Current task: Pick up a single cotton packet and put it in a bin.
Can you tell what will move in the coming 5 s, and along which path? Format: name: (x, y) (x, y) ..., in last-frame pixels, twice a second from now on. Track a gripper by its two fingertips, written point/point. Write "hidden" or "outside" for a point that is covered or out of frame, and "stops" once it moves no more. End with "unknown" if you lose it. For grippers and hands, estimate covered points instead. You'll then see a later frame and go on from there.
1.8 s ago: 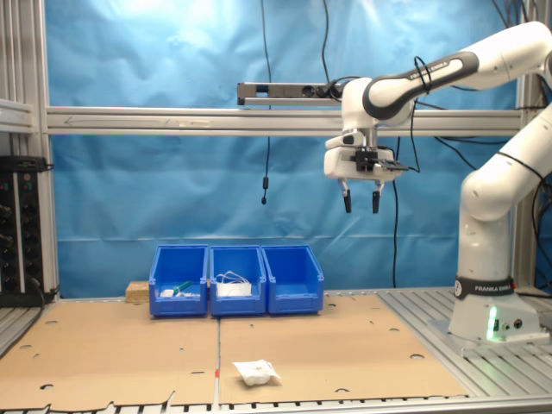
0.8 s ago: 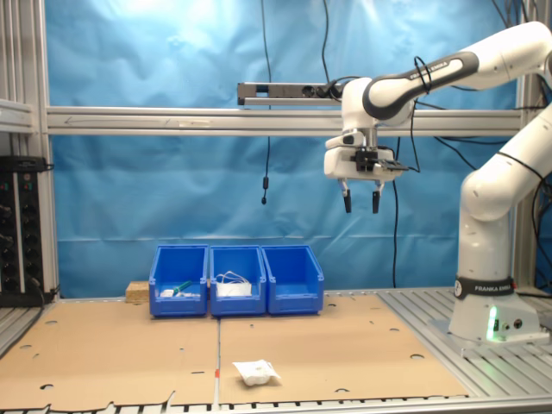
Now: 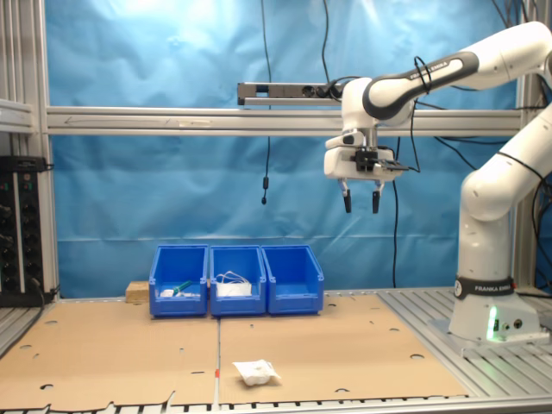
robot gripper: (348, 212)/(375, 213) (348, 212)/(375, 213) (348, 212)/(375, 213) (348, 212)/(375, 213) (347, 212)/(373, 212) (346, 212)/(371, 212) (345, 214)/(370, 212) (340, 223)/(367, 219) (325, 235)/(356, 229) (304, 257)/(338, 252) (283, 284)/(319, 280)

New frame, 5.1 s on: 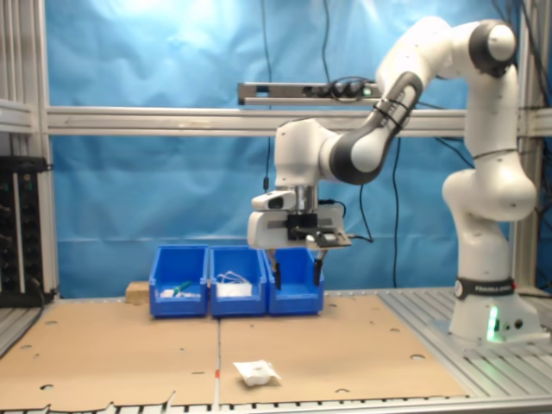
robot gripper: (279, 289)/(316, 285) (262, 311)/(301, 308) (246, 333)/(286, 331) (234, 355)/(275, 354) (234, 369)/(275, 367) (233, 373)/(274, 372) (233, 375)/(274, 373) (233, 375)/(274, 373) (234, 376)/(275, 374) (235, 376)/(276, 374) (240, 376)/(270, 374)

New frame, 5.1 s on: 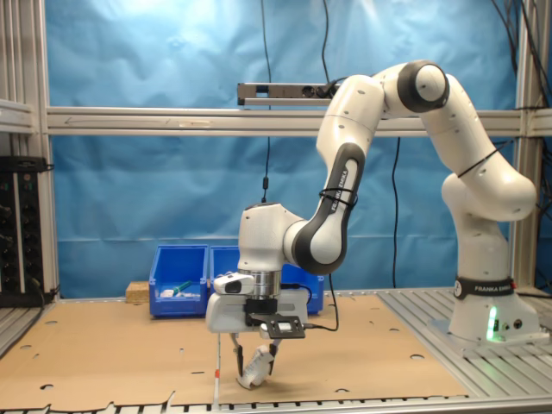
white cotton packet: (256, 367) (256, 365) (256, 365) (256, 365) (258, 330) (261, 286) (264, 241) (270, 222) (280, 219) (286, 219) (288, 216)
robot gripper: (241, 376)/(269, 374) (250, 375)/(258, 375) (250, 375)/(258, 375) (250, 375)/(258, 375) (253, 340)/(260, 340) (256, 296)/(263, 295) (260, 253)/(267, 251) (267, 233)/(274, 231) (278, 230)/(284, 229) (284, 230)/(290, 229) (285, 227)/(291, 226)

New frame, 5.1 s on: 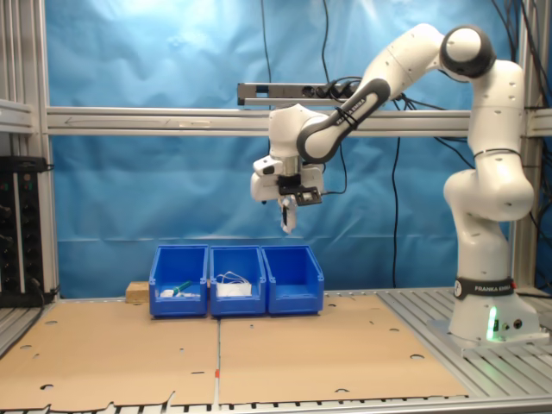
white cotton packet: (288, 215) (286, 214) (284, 216) (284, 215) (284, 215) (294, 282) (297, 289) stops
robot gripper: (285, 226)/(292, 225) (283, 224)/(289, 224) (281, 224)/(288, 224) (281, 224)/(288, 224) (280, 224)/(287, 224) (275, 224)/(293, 223) (270, 224)/(298, 223) stops

